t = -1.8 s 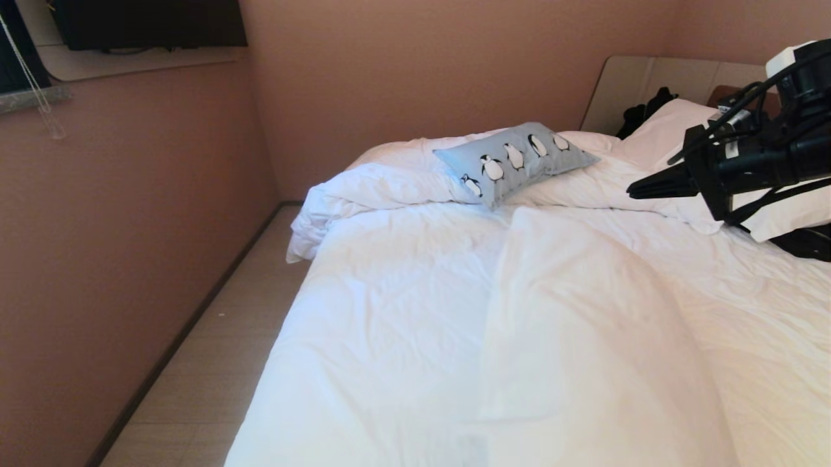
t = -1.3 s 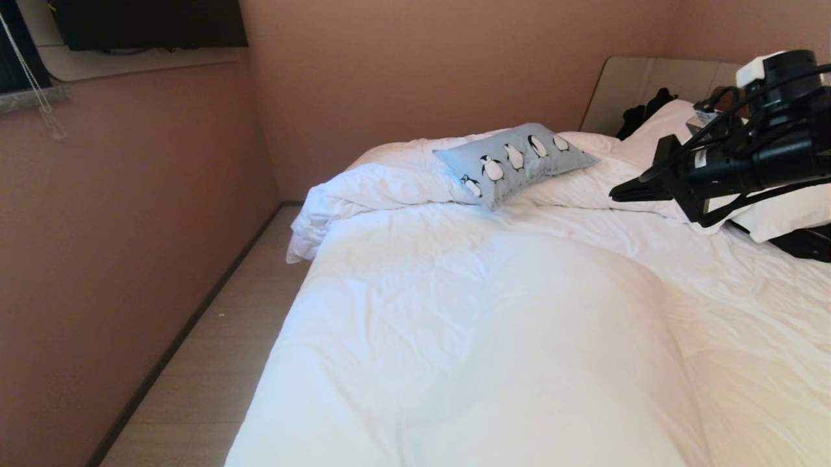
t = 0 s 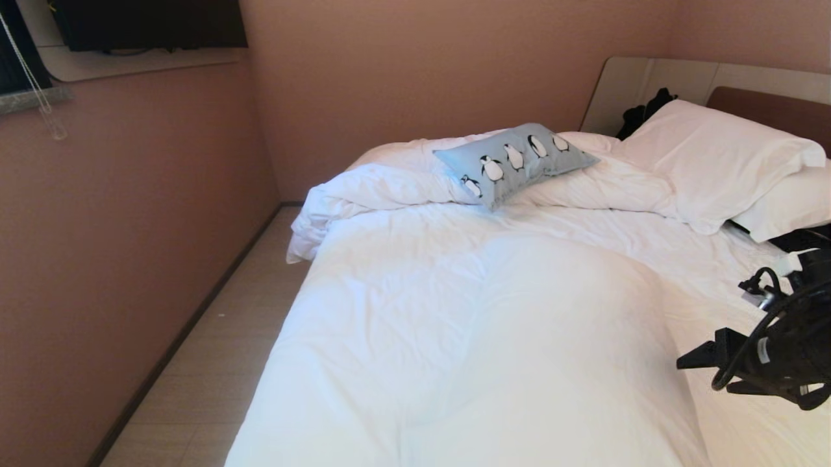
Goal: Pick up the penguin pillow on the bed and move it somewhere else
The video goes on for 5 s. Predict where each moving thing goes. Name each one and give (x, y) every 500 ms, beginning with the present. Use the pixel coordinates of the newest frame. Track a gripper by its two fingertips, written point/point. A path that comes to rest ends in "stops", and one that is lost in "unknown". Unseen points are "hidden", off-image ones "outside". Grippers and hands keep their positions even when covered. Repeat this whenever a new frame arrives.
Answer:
white pillow: (561, 372) (561, 372) (558, 372) (556, 372) (549, 369) (542, 360) (542, 350) (546, 342) (548, 330) (547, 313) (543, 326)
robot's right gripper: (668, 355)/(713, 375) (644, 344)/(692, 362) (608, 368)/(657, 380) (586, 398)/(621, 404) (585, 373)/(590, 375) (562, 320)/(562, 320) (560, 250)/(560, 250) (560, 246)/(560, 246) (564, 201)/(564, 201) (560, 167)/(560, 167) (542, 188)/(542, 189)

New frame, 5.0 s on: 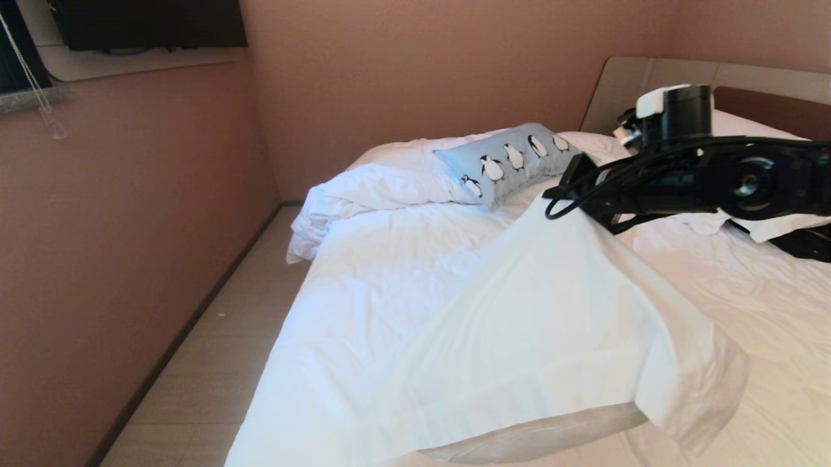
white pillow: (543, 326) (528, 354) (530, 361) (536, 363) (542, 365) stops
robot's right gripper: (542, 188)/(542, 189) (530, 268)/(530, 268) (553, 319)/(563, 322) (582, 326)/(622, 337) (673, 308)/(712, 318) (815, 312)/(815, 312) outside outside outside outside outside

